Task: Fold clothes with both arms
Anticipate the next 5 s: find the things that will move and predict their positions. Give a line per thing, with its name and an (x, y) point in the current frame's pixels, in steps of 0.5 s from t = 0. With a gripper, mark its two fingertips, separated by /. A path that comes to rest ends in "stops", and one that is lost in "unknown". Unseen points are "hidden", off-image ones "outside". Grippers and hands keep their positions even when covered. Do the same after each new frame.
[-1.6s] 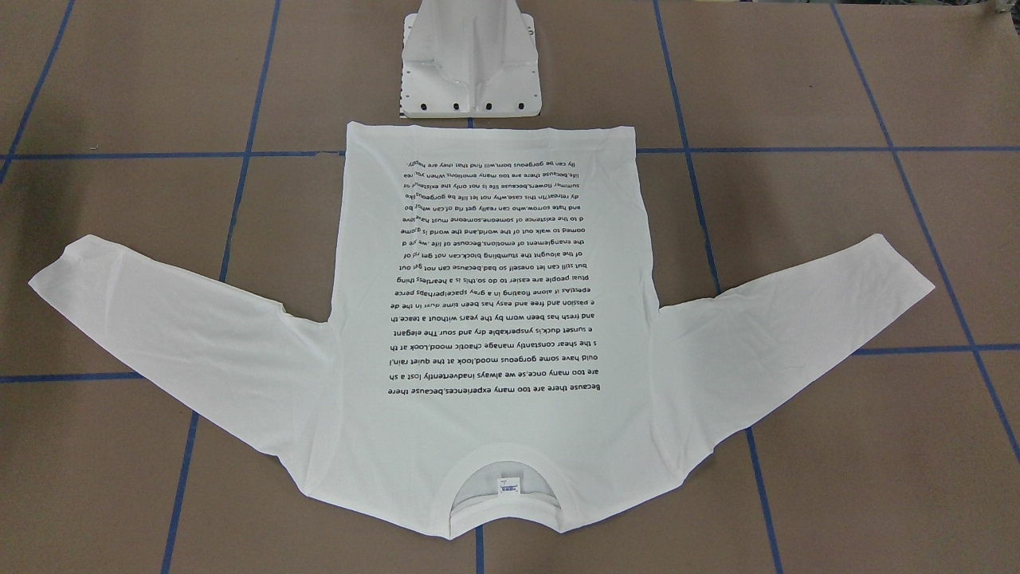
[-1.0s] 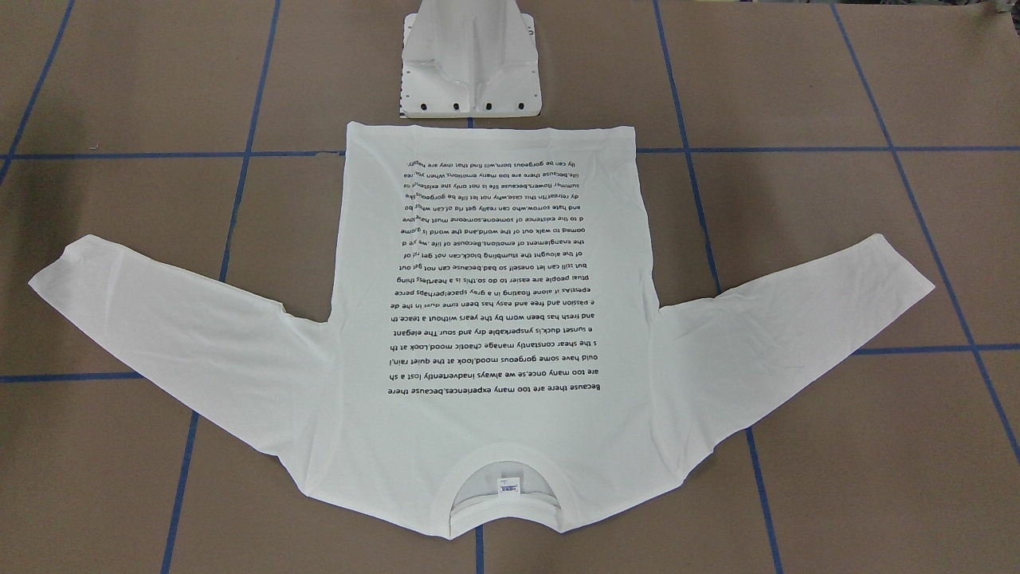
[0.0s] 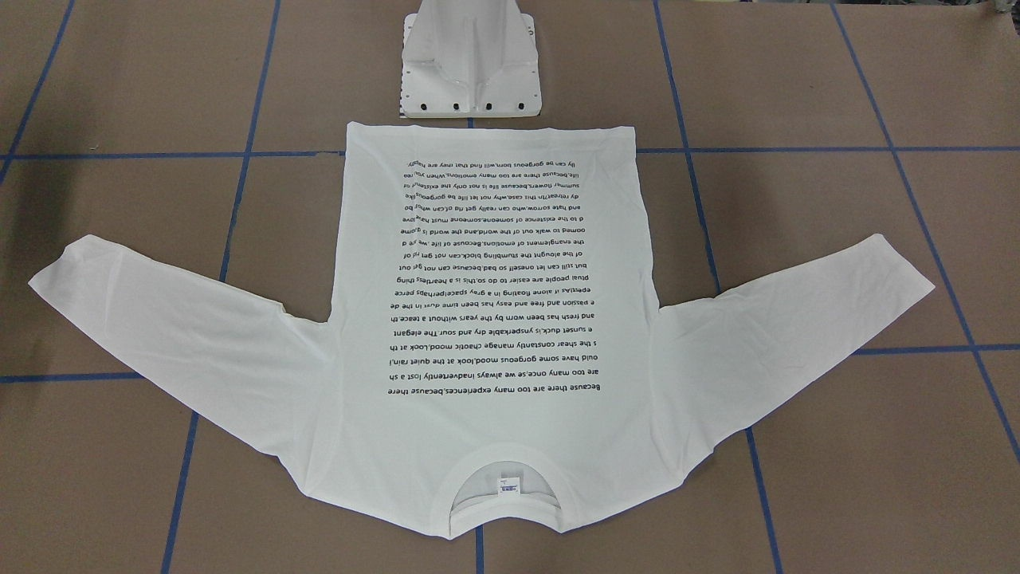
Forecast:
white long-sleeve printed shirt: (488, 335) (488, 335) (488, 335) (488, 335) (488, 335) (488, 335) (488, 335) (489, 335) (493, 335) (505, 337) (517, 338)
robot's right gripper: outside (32, 298)/outside (43, 295)/(12, 285) (49, 289)/(20, 280) (48, 285)/(24, 277) (50, 283)/(28, 276) (50, 281)/(42, 278) (60, 275)/(59, 275) (108, 288)/(107, 287) (223, 327)/(222, 327) (384, 373)/(383, 372)

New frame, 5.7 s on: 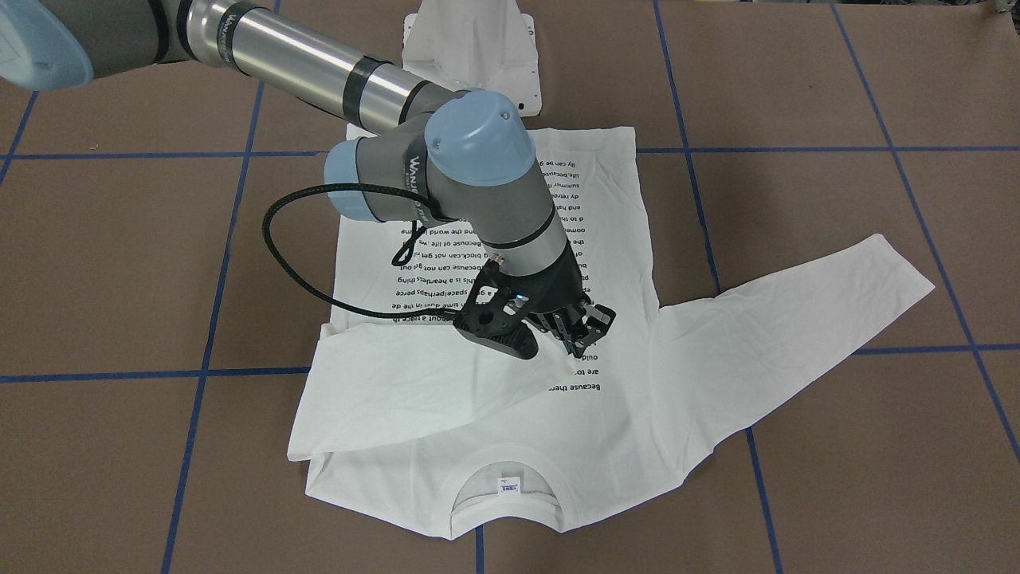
robot's left gripper: outside outside outside outside outside outside outside outside/(969, 292) (972, 299)/(927, 293) (949, 290)/(912, 285) (938, 288)/(906, 284)
robot's right gripper: (577, 352)/(576, 352) (625, 338)/(624, 338) (640, 330)/(639, 330) (655, 316)/(654, 316) (659, 309)/(658, 308) (677, 311)/(639, 307) (672, 330)/(608, 315) (498, 356)/(443, 335) (407, 354)/(357, 334) stops

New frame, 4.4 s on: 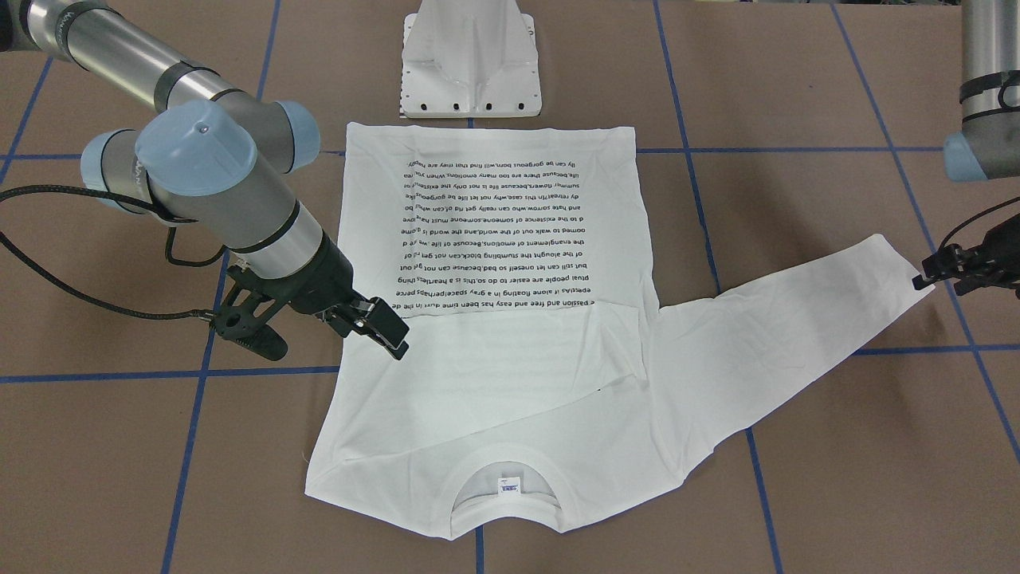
white long-sleeve printed shirt: (540, 336) (540, 336) (540, 336) (540, 336) (538, 336) (536, 336) (526, 337) (516, 338) (507, 337) (500, 334) (497, 333)
robot's left gripper: (952, 291)/(914, 285) (940, 288)/(908, 284) (938, 287)/(906, 284) (937, 287)/(907, 284) (920, 287)/(917, 286) (910, 287)/(909, 287) (857, 275)/(855, 275) (683, 259)/(682, 259) (533, 277)/(532, 277) (418, 279)/(416, 279) (373, 260)/(371, 260)
robot's right gripper: (402, 353)/(352, 333) (401, 353)/(351, 333) (401, 353)/(351, 333) (401, 352)/(351, 332) (402, 350)/(352, 331) (392, 349)/(342, 330) (329, 364)/(279, 346) (269, 376)/(218, 360) (238, 375)/(187, 359) (214, 369)/(163, 355) (206, 365)/(156, 352)

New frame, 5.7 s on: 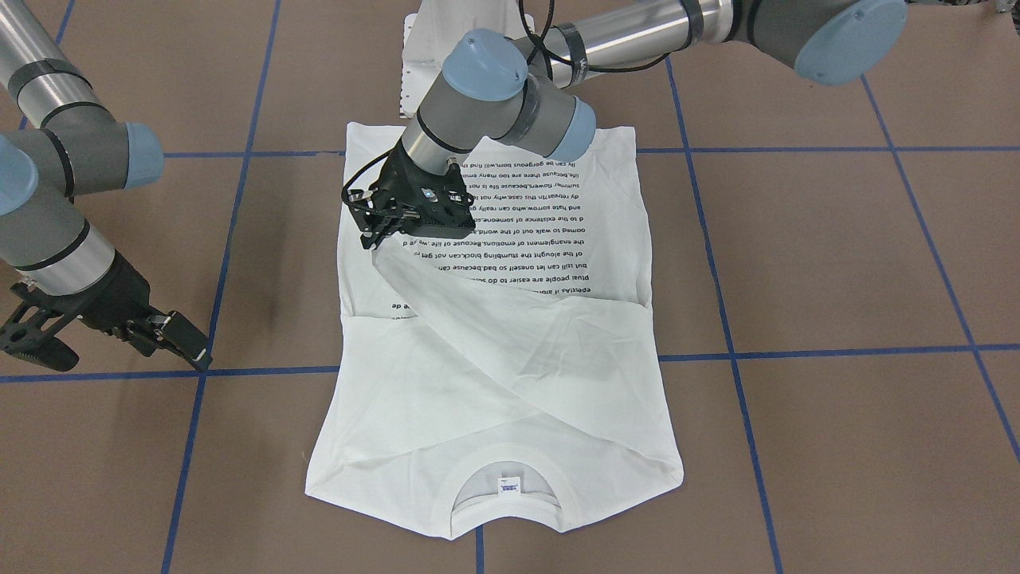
robot's left gripper: (367, 246)/(363, 246) (379, 243)/(340, 240) (440, 236)/(402, 230) (556, 247)/(523, 238) (590, 251)/(557, 242) (595, 251)/(562, 242) (600, 252)/(567, 243) (601, 252)/(567, 243) (605, 252)/(571, 244) (635, 206)/(606, 203) (629, 145)/(604, 151)
robot's right gripper: (206, 366)/(156, 353) (210, 367)/(161, 352) (305, 306)/(262, 291) (387, 191)/(345, 178) (380, 145)/(345, 129) (366, 135)/(337, 116) (375, 137)/(347, 119) (371, 140)/(348, 124) (361, 134)/(359, 133) stops

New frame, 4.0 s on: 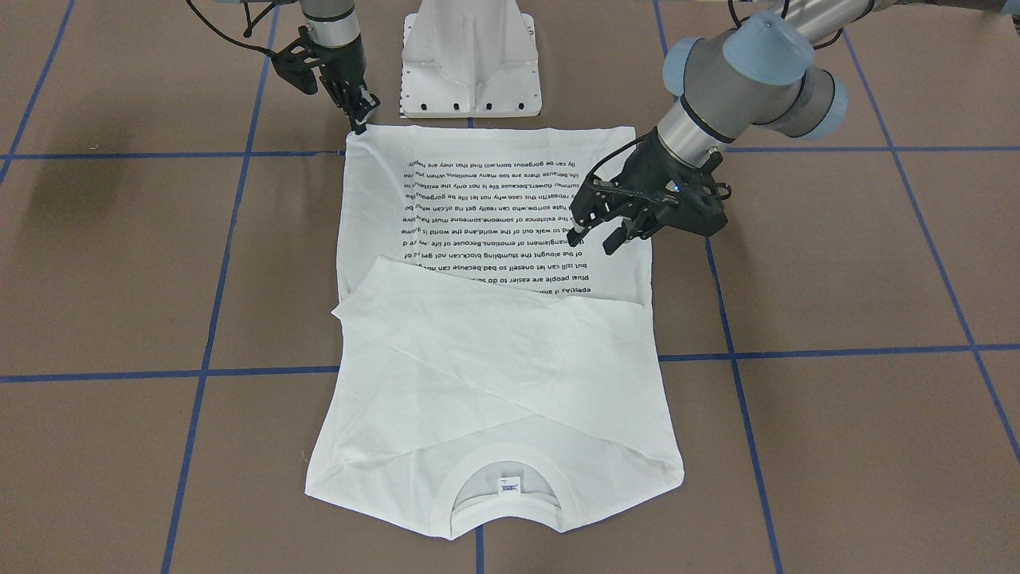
robot's left gripper: (604, 252)/(570, 244) (633, 211)/(604, 208) (630, 148)/(604, 153) (640, 133)/(616, 142) (644, 130)/(621, 139) (638, 126)/(616, 136) (637, 127)/(616, 135) (633, 131)/(621, 137) (627, 133)/(625, 134) (617, 118)/(617, 118) (601, 111)/(600, 111)

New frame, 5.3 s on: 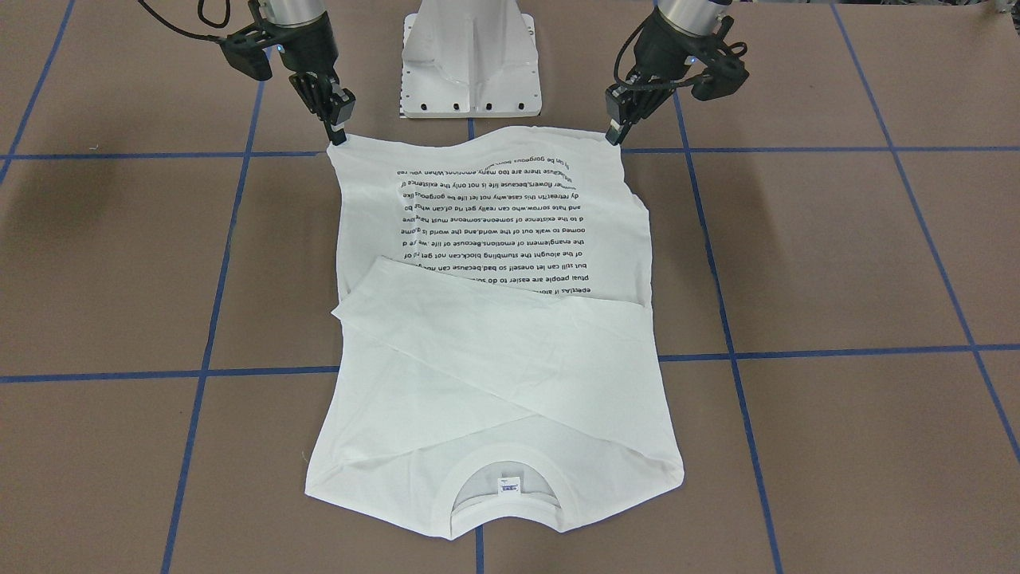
white long-sleeve printed shirt: (497, 336) (496, 359) (496, 380) (496, 387) (497, 395) stops
robot's left gripper: (612, 146)/(612, 146) (650, 221)/(650, 221) (675, 308)/(675, 308) (682, 373)/(682, 373) (681, 421)/(681, 421) (688, 441)/(688, 441) (691, 446)/(691, 446) (690, 450)/(688, 451) (700, 453)/(688, 458) (723, 465)/(710, 470) (729, 464)/(716, 469)
robot's right gripper: (339, 145)/(339, 144) (325, 194)/(325, 194) (303, 288)/(302, 288) (304, 382)/(304, 381) (325, 442)/(324, 442) (311, 457)/(311, 456) (310, 465)/(310, 464) (317, 469)/(314, 467) (329, 478)/(312, 462) (341, 420)/(320, 400) (347, 312)/(325, 294)

